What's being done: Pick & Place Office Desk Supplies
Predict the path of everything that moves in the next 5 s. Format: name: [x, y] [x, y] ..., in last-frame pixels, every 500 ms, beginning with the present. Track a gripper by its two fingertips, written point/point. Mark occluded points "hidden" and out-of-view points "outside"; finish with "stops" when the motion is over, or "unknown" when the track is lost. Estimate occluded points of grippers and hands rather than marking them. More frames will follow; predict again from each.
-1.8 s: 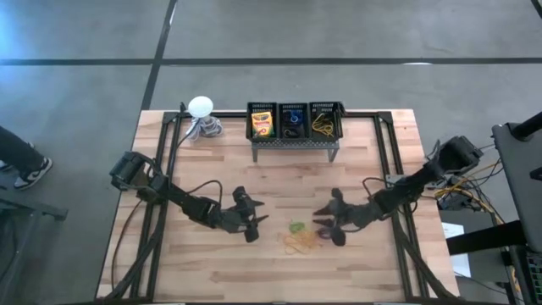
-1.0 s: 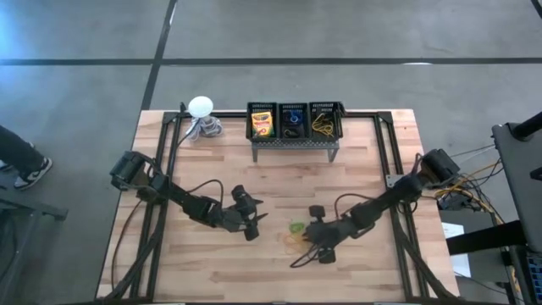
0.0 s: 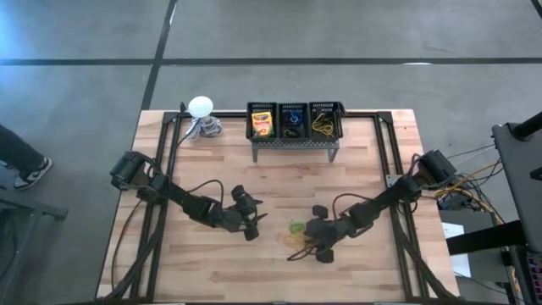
yellow rubber band: [305, 237] [303, 238] [303, 227] [317, 186] [324, 145] [322, 122] [318, 118] stops
robot's right gripper: [305, 241]/[305, 234] [302, 241]/[302, 241] [303, 220]/[303, 220] [316, 185]/[316, 185] [332, 131]/[332, 131] [330, 106]/[330, 106] [328, 108]/[328, 108] [324, 115]/[327, 112] [319, 133]/[322, 126] [316, 210]/[316, 204] [316, 234]/[315, 227]

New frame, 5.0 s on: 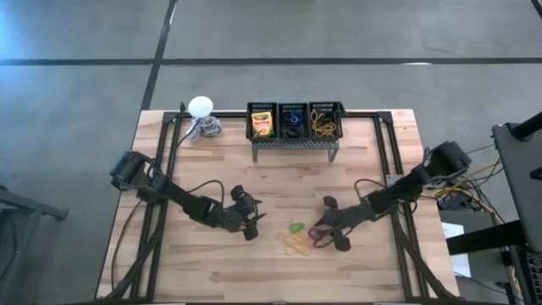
purple hair tie: [315, 234] [315, 234] [320, 229] [321, 228] [323, 222] [322, 203] [312, 201] [308, 201] [307, 202] [302, 199] [297, 177]
robot's left gripper: [262, 202]/[266, 213] [262, 202]/[266, 213] [261, 202]/[266, 213] [262, 202]/[266, 213] [261, 202]/[266, 213] [262, 202]/[266, 213] [285, 194]/[287, 207] [300, 190]/[303, 205] [303, 192]/[306, 202] [302, 196]/[302, 197] [297, 166]/[298, 167]
robot's right gripper: [316, 234]/[315, 227] [313, 231]/[313, 229] [320, 228]/[320, 225] [322, 231]/[322, 222] [325, 224]/[325, 221] [324, 194]/[325, 193] [313, 195]/[313, 194] [309, 197]/[310, 196] [309, 197]/[310, 196] [306, 209]/[307, 204] [315, 210]/[319, 201]

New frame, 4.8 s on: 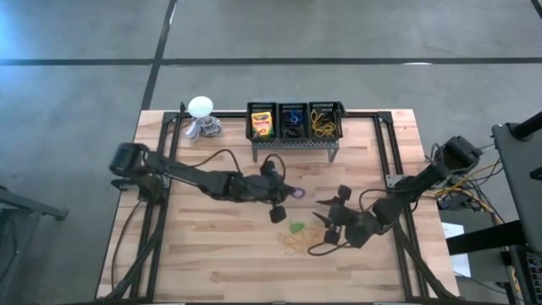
purple hair tie: [298, 193] [296, 154] [293, 123] stops
yellow rubber band: [313, 234] [313, 234] [313, 234] [313, 234] [313, 234] [313, 234] [313, 234] [309, 230] [307, 199] [317, 139] [321, 122]
robot's left gripper: [295, 189]/[295, 190] [296, 118]/[296, 119] [290, 119]/[292, 121] [285, 120]/[290, 126] [300, 173]/[301, 183] [279, 224]/[279, 233] [265, 207]/[268, 215] stops
robot's right gripper: [313, 213]/[316, 203] [314, 209]/[318, 201] [314, 209]/[318, 201] [314, 209]/[318, 201] [315, 210]/[318, 203] [320, 234]/[320, 226] [320, 230]/[321, 224] [315, 224]/[315, 224] [306, 196]/[306, 196] [321, 126]/[321, 125] [331, 117]/[331, 117]

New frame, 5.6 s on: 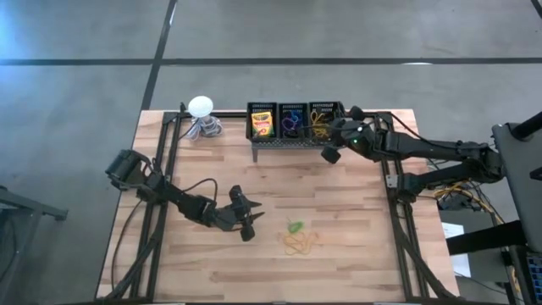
yellow rubber band: [299, 245] [299, 245] [299, 245] [299, 245] [299, 246] [302, 249] [313, 192] [318, 155] [320, 132] [321, 125] [321, 127]
robot's right gripper: [325, 128]/[327, 126] [324, 138]/[329, 130] [311, 220]/[311, 211] [308, 252]/[306, 246] [312, 252]/[312, 251] [307, 248]/[307, 248] [312, 193]/[312, 193] [330, 126]/[330, 126] [328, 114]/[328, 114] [327, 124]/[328, 122] [310, 181]/[310, 175]

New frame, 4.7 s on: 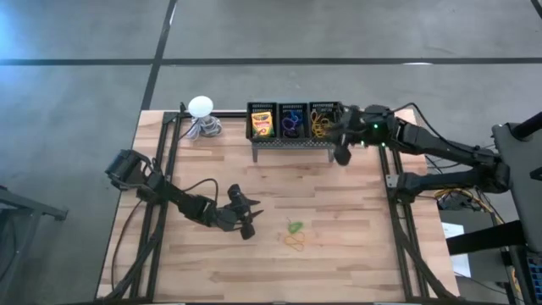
green hair tie: [295, 227] [295, 227] [295, 227] [295, 227] hidden hidden hidden [296, 136] stops
robot's right gripper: [321, 137]/[323, 132] [308, 205]/[307, 200] [296, 227]/[295, 219] [295, 227]/[294, 223] [275, 208]/[275, 207] [291, 126]/[292, 126] [296, 129]/[297, 126] [294, 153]/[296, 145] [299, 231]/[297, 225] [298, 234]/[298, 230] [297, 237]/[297, 237]

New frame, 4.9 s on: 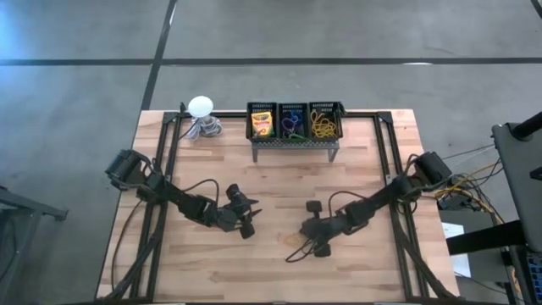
yellow rubber band: [294, 241] [291, 217] [309, 158] [323, 119] [323, 124] stops
robot's left gripper: [259, 202]/[262, 209] [259, 202]/[262, 209] [259, 202]/[262, 209] [259, 202]/[262, 209] [259, 202]/[262, 209] [260, 205]/[263, 213] [246, 189]/[247, 195] [227, 169]/[227, 170] [216, 174]/[216, 174] [215, 179]/[215, 179] [215, 178]/[215, 179]
robot's right gripper: [302, 234]/[302, 234] [290, 216]/[290, 216] [316, 145]/[316, 145] [330, 111]/[330, 111] [333, 121]/[334, 120] [320, 175]/[320, 172] [340, 201]/[340, 200] [344, 192]/[344, 192] stops

